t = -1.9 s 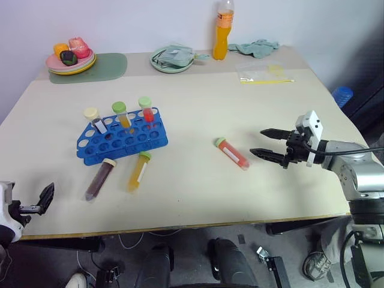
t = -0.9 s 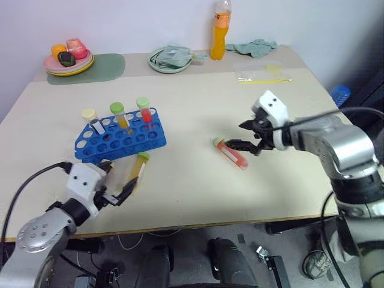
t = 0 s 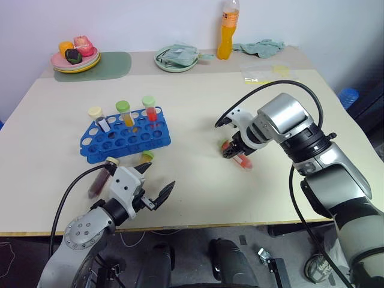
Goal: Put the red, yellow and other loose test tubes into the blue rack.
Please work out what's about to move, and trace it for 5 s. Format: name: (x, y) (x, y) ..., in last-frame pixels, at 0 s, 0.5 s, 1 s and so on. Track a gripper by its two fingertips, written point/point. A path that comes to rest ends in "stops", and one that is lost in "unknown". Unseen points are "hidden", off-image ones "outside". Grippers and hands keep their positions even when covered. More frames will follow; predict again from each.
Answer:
red test tube with green cap: (233, 154) (210, 140) (143, 112) (146, 115) (147, 119) (150, 126) (153, 128) stops
yellow test tube with green cap: (139, 172) (139, 172) (139, 172) (139, 172) (139, 172) (139, 172) (139, 172) (139, 172) (140, 171) (133, 169) (112, 133)
left gripper: (152, 162)/(175, 181) (149, 164)/(172, 183) (118, 158)/(145, 171) (113, 159)/(141, 171) (111, 160)/(139, 172) (111, 160)/(139, 172) (108, 157)/(138, 165) (119, 157)/(149, 165) (131, 164)/(153, 171) (126, 167)/(140, 172) (104, 133)/(120, 134)
right gripper: (224, 155)/(236, 143) (203, 139)/(212, 130) (136, 109)/(149, 103) (140, 111)/(151, 105) (139, 115)/(151, 109) (130, 122)/(147, 107) (132, 126)/(151, 105) (167, 160)/(174, 133) (187, 184)/(185, 153) (185, 186)/(183, 154) (181, 181)/(182, 150)

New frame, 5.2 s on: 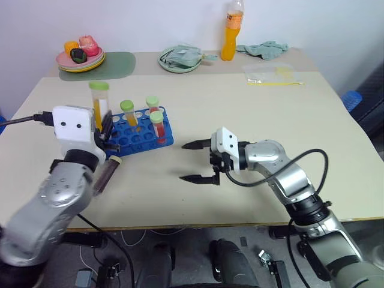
yellow test tube with green cap: (102, 110) (124, 117) (128, 121) (131, 122) (131, 125) (130, 132) stops
dark brown test tube with cream cap: (100, 179) (100, 179) (100, 179) (100, 179) (100, 179) (100, 179) (100, 179) (100, 180) (98, 183) (50, 111) (76, 123)
left gripper: (93, 112)/(110, 110) (117, 116)/(131, 115) (121, 120)/(135, 119) (125, 121)/(139, 120) (107, 118)/(132, 117) (74, 119)/(111, 119) (82, 162)/(111, 169) (90, 177)/(114, 184) (91, 180)/(105, 185) (41, 108)/(61, 103) (69, 119)/(85, 116)
right gripper: (179, 178)/(181, 147) (177, 172)/(184, 145) (176, 171)/(184, 145) (176, 170)/(183, 144) (175, 170)/(183, 143) (175, 170)/(182, 142) (176, 171)/(181, 141) (174, 175)/(180, 146) (173, 178)/(178, 149) (170, 176)/(175, 148) (169, 175)/(175, 146)

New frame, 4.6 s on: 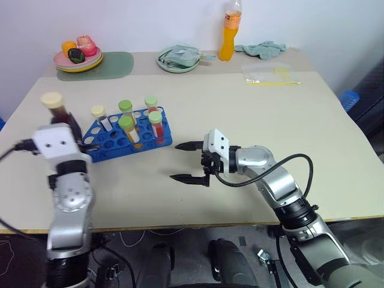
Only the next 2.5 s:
dark brown test tube with cream cap: (61, 121) (80, 124) (99, 127) (103, 131) (104, 136) (104, 139)
left gripper: (54, 116)/(71, 112) (73, 120)/(89, 117) (92, 124)/(106, 121) (95, 128)/(110, 126) (88, 133)/(112, 131) (62, 144)/(97, 144)
right gripper: (169, 176)/(174, 147) (169, 175)/(175, 146) (170, 174)/(176, 145) (170, 173)/(176, 145) (174, 171)/(180, 142) (196, 155)/(204, 130)

